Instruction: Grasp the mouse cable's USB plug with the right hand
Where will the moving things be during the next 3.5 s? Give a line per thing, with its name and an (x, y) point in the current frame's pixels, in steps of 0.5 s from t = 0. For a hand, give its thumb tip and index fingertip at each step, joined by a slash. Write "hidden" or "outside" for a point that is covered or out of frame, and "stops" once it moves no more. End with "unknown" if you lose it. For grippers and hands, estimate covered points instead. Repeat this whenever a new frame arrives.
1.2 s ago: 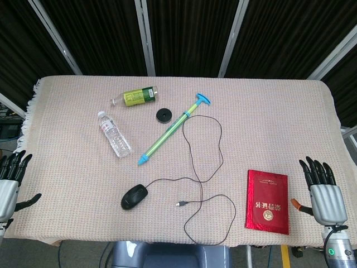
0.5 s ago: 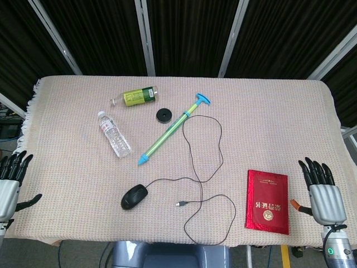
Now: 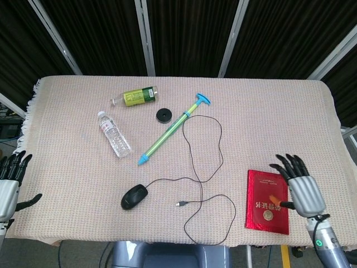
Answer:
left robot hand: (41, 195)/(31, 155) (37, 196)/(26, 156) (35, 197)/(22, 157) stops
right robot hand: (271, 197)/(270, 165) (222, 204)/(216, 184) (197, 209)/(193, 195) (189, 207)/(187, 196) (185, 209)/(185, 200) (183, 208)/(183, 202) (181, 207)/(180, 200) (180, 207)/(180, 201)

